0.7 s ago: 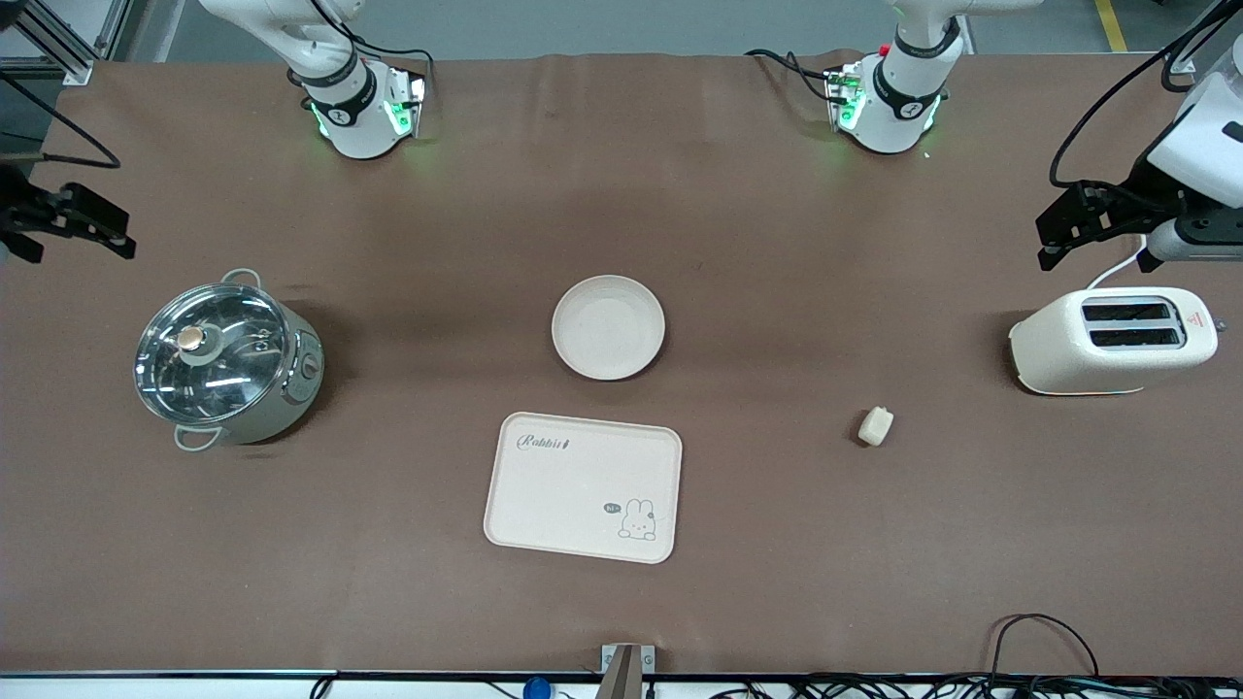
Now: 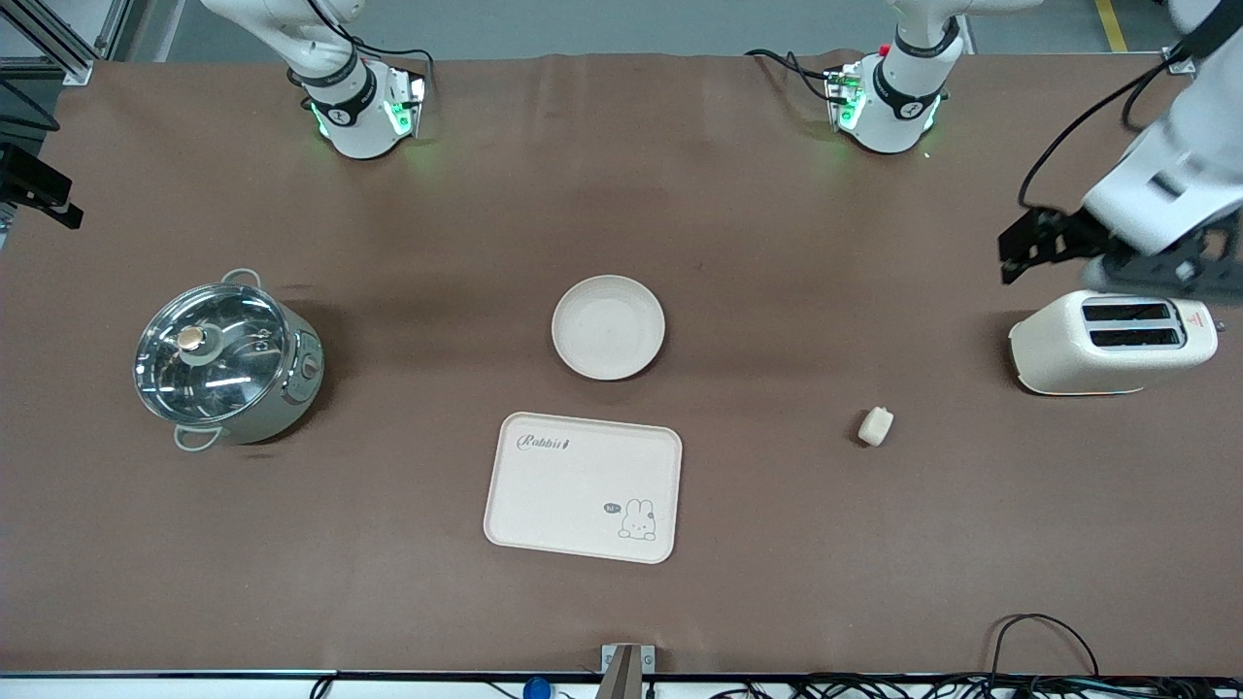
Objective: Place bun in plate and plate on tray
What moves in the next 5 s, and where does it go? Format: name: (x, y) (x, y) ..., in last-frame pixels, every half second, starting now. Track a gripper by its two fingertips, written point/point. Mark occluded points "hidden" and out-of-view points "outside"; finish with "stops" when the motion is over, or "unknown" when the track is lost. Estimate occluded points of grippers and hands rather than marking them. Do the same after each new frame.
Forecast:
small white bun: (876, 425) hidden hidden hidden hidden hidden hidden hidden (594, 351) stops
robot's left gripper: (1009, 277)/(1096, 286) (883, 403)/(940, 427) (847, 417)/(893, 440) (861, 430)/(874, 437) (753, 385)/(759, 386) (637, 332)/(644, 331) (596, 336)/(630, 328) (613, 344)/(665, 332) (715, 399)/(773, 395) (864, 387)/(933, 385) (982, 321)/(1063, 326)
robot's right gripper: outside/(76, 221) outside/(77, 221) (31, 258)/(111, 257) (50, 257)/(130, 254) (50, 258)/(130, 254) (66, 265)/(144, 259) (175, 312)/(239, 309) (287, 338)/(346, 340) (396, 349)/(449, 354) (492, 328)/(540, 331) (527, 320)/(570, 320)

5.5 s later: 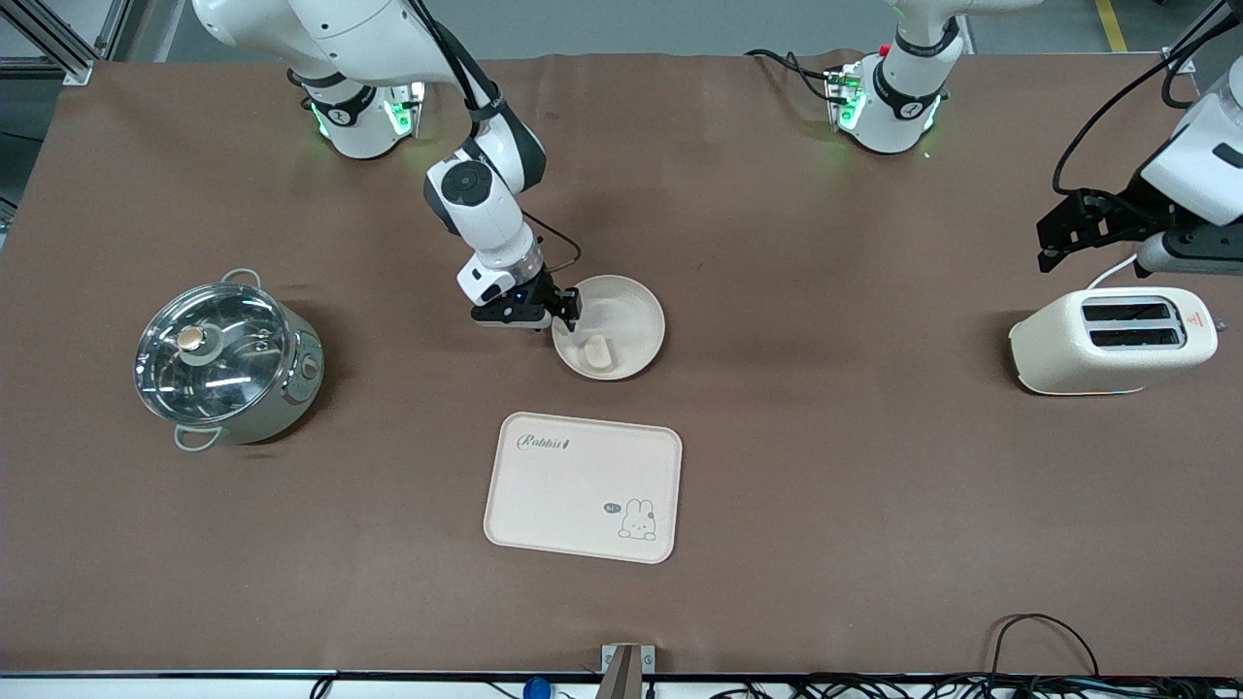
small white bun: (596, 351) (596, 351) (602, 355) (600, 374) (590, 425) (568, 495) (558, 518) stops
round cream plate: (608, 326) (608, 326) (612, 330) (615, 349) (608, 399) (587, 466) (577, 491) stops
robot's left gripper: (1044, 268)/(1133, 273) (1022, 258)/(1106, 268) (1023, 254)/(1105, 265) (1045, 256)/(1130, 263) stops
robot's right gripper: (540, 328)/(571, 328) (547, 331)/(568, 331) (558, 332)/(562, 332) (560, 336)/(562, 336) (553, 392)/(556, 393) (515, 461)/(517, 462) (520, 480)/(522, 480) (506, 477)/(536, 485) (450, 473)/(499, 490) (261, 425)/(320, 440) (76, 327)/(153, 330)

